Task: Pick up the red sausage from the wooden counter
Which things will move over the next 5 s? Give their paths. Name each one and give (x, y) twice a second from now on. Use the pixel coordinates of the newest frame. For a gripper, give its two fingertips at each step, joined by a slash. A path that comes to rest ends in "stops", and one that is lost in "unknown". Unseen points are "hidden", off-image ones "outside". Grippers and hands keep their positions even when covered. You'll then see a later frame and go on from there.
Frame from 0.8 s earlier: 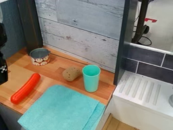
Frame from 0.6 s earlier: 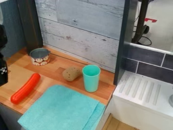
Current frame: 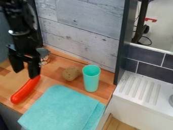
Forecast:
red sausage: (26, 89) (26, 89) (26, 89) (26, 89) (19, 83) (4, 69) hidden hidden (0, 73) stops
black robot gripper: (18, 72)/(34, 78) (19, 74)/(34, 81) (19, 79)/(35, 86) (21, 84)/(34, 91) (17, 81)/(27, 87) (3, 67)/(12, 72) (0, 67)/(6, 72) (0, 71)/(3, 76) (0, 72)/(5, 77) (0, 71)/(8, 77) (0, 65)/(5, 71)

